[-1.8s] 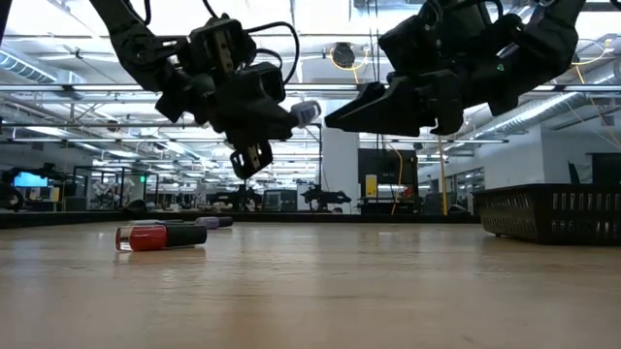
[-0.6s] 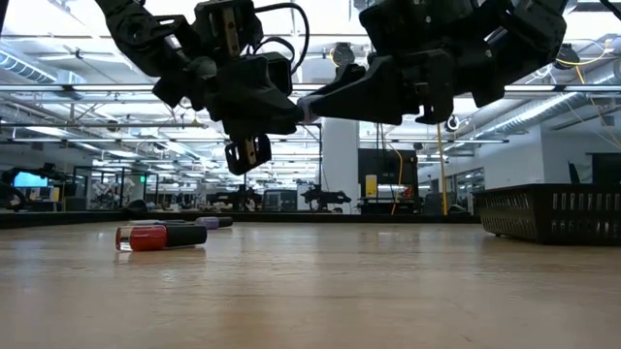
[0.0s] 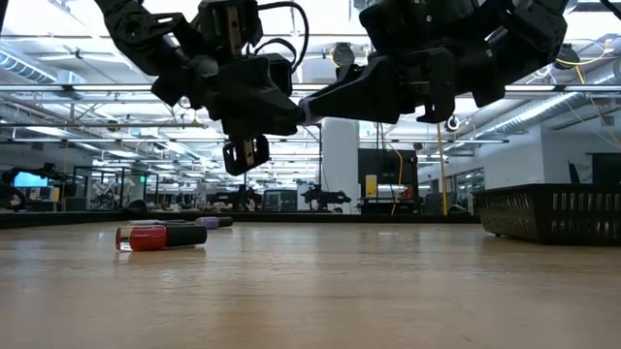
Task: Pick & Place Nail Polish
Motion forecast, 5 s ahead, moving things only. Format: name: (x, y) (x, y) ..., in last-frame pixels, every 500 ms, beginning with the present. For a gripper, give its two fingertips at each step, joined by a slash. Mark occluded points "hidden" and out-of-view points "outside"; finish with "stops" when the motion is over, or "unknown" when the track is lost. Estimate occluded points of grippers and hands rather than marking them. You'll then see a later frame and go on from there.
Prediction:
light lavender nail polish bottle: (297, 114) (298, 114) (322, 124) (396, 139) (493, 146) (577, 161) hidden hidden hidden hidden hidden
robot's left gripper: (294, 124)/(294, 116) (294, 118)/(293, 108) (314, 116)/(308, 99) (287, 180)/(288, 173) (294, 174)/(296, 169) (301, 166)/(303, 161) (302, 164)/(305, 160) (303, 163)/(305, 159) (254, 176)/(260, 175) (229, 208)/(242, 204) (216, 235)/(231, 237)
robot's right gripper: (303, 100)/(297, 101) (306, 95)/(301, 96) (323, 109)/(316, 112) (399, 117)/(396, 120) (493, 150)/(489, 155) (580, 136)/(575, 144) (602, 162)/(596, 175) (492, 142)/(489, 154) (438, 88)/(438, 98) (430, 97)/(429, 108) (429, 105)/(429, 115)

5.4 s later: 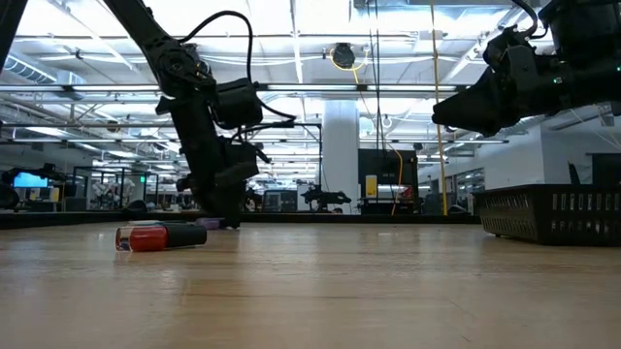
purple nail polish bottle: (213, 223) (198, 224) (189, 224) (180, 224) (173, 224) (173, 224) (173, 224) (177, 224) (180, 224) (188, 224) (189, 224)
robot's left gripper: (207, 240)/(218, 241) (189, 235)/(198, 234) (178, 226)/(185, 227) (205, 181)/(212, 179) (203, 168)/(214, 156) (160, 187)/(174, 187) (151, 228)/(159, 232) (145, 234)/(154, 237) (143, 235)/(159, 239) (170, 235)/(182, 236) (173, 236)/(176, 236)
robot's right gripper: (430, 110)/(430, 119) (430, 111)/(430, 120) (430, 114)/(430, 123) (430, 115)/(431, 124) (430, 115)/(431, 124) (430, 114)/(431, 124) (430, 114)/(431, 124) (431, 116)/(431, 125) (433, 125)/(433, 133) stops

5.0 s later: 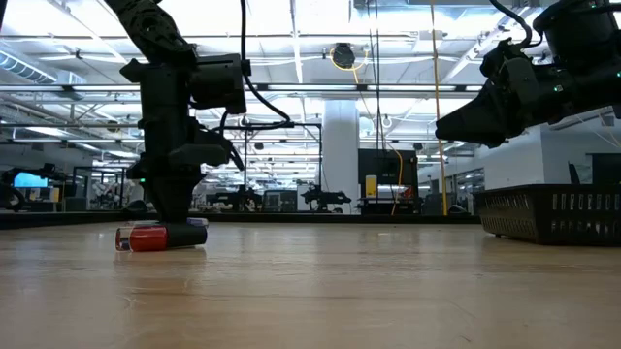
purple nail polish bottle: (189, 224) (252, 175) (315, 127) (319, 128) (322, 129) (325, 130) (326, 129) (327, 127) (329, 132) (363, 126) (471, 133)
robot's left gripper: (173, 236)/(176, 236) (226, 217)/(228, 218) (309, 135)/(310, 137) (311, 129)/(311, 132) (315, 139)/(315, 142) (325, 125)/(325, 128) (328, 125)/(329, 128) (329, 122)/(331, 127) (336, 116)/(354, 123) (344, 88)/(364, 85) (327, 92)/(337, 77)
robot's right gripper: (433, 126)/(433, 135) (431, 109)/(430, 123) (423, 121)/(424, 135) (359, 109)/(365, 123) (327, 123)/(334, 138) (326, 119)/(333, 134) (327, 121)/(329, 127) (325, 115)/(327, 120) (331, 131)/(333, 134) (354, 148)/(355, 152) (461, 112)/(460, 116)

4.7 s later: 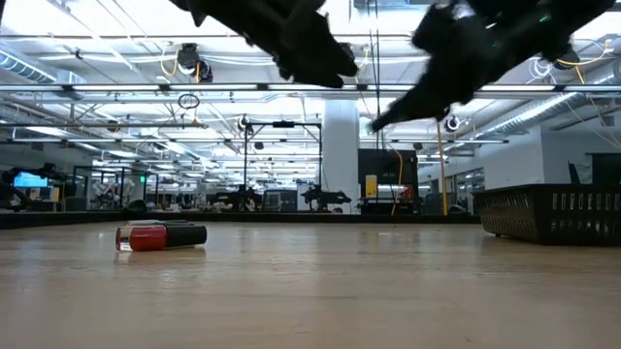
purple nail polish bottle: (385, 119) (528, 142) (584, 165) hidden hidden hidden hidden hidden hidden hidden hidden
peach nail polish bottle: (156, 228) (156, 228) (156, 228) (156, 228) (156, 228) (156, 228) (156, 228) (156, 228) (149, 228) (148, 228) (219, 175)
robot's left gripper: (342, 85)/(354, 73) (319, 108)/(327, 89) (314, 117)/(323, 98) (313, 122)/(322, 101) (239, 183)/(240, 182) (173, 206)/(183, 209) (174, 219)/(185, 222) (155, 241)/(162, 251) (155, 245)/(159, 247) (177, 240)/(178, 241) (294, 116)/(295, 115)
robot's right gripper: (386, 115)/(385, 119) (526, 131)/(523, 136) (591, 145)/(586, 153) (565, 142)/(554, 166) (426, 59)/(420, 79) (420, 59)/(415, 77) (424, 54)/(416, 73) (424, 55)/(416, 74) (424, 55)/(416, 75) (424, 57)/(416, 76) (421, 74)/(417, 89)

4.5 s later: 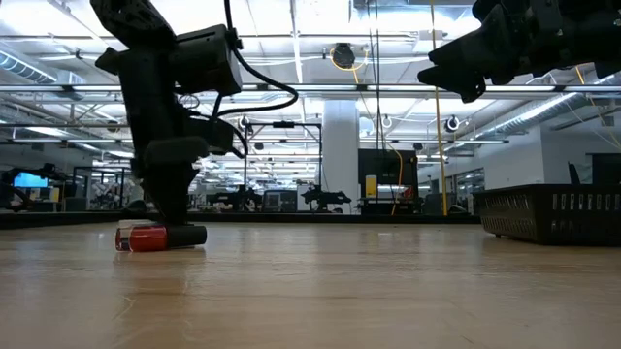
peach nail polish bottle: (148, 228) (219, 175) (290, 122) (361, 70) (362, 83) (360, 91) (360, 92) (363, 98) (366, 106) (370, 114) (461, 101)
robot's left gripper: (177, 240)/(178, 241) (294, 116)/(295, 115) (358, 46)/(359, 44) (371, 44)/(371, 42) (373, 57)/(373, 55) (373, 65)/(373, 63) (373, 64)/(373, 62) (373, 64)/(373, 62) (373, 68)/(374, 64) (355, 68)/(370, 60) (332, 91)/(348, 89)
robot's right gripper: (424, 57)/(416, 76) (421, 74)/(417, 89) (422, 119)/(424, 128) (400, 125)/(402, 136) (369, 98)/(371, 121) (345, 94)/(347, 118) (343, 91)/(344, 110) (343, 95)/(344, 104) (343, 96)/(344, 103) (352, 122)/(353, 129) (447, 112)/(443, 123)

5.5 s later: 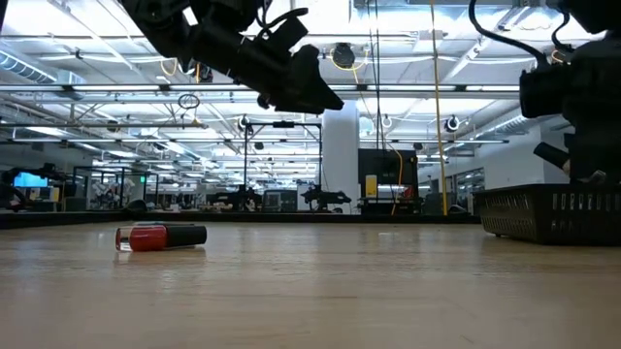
dark blue nail polish bottle: (162, 232) (162, 232) (162, 232) (162, 232) (162, 232) (160, 232) (157, 232) (180, 209) (301, 96) (363, 51) (382, 63)
robot's left gripper: (325, 109)/(341, 104) (324, 109)/(341, 103) (320, 123)/(335, 121) (275, 177)/(274, 176) (197, 211)/(172, 216) (191, 245)/(164, 256) (166, 255)/(151, 260) (180, 247)/(177, 248) (346, 83)/(345, 82) (374, 9)/(373, 7) (391, 48)/(390, 46)
robot's right gripper: (573, 176)/(574, 186) (561, 173)/(565, 192) (480, 124)/(478, 142) (435, 33)/(433, 45) (436, 56)/(434, 67) (437, 53)/(433, 66) (437, 54)/(433, 66) (437, 58)/(433, 70) (434, 70)/(432, 82) (420, 97)/(419, 106) (384, 92)/(382, 105)

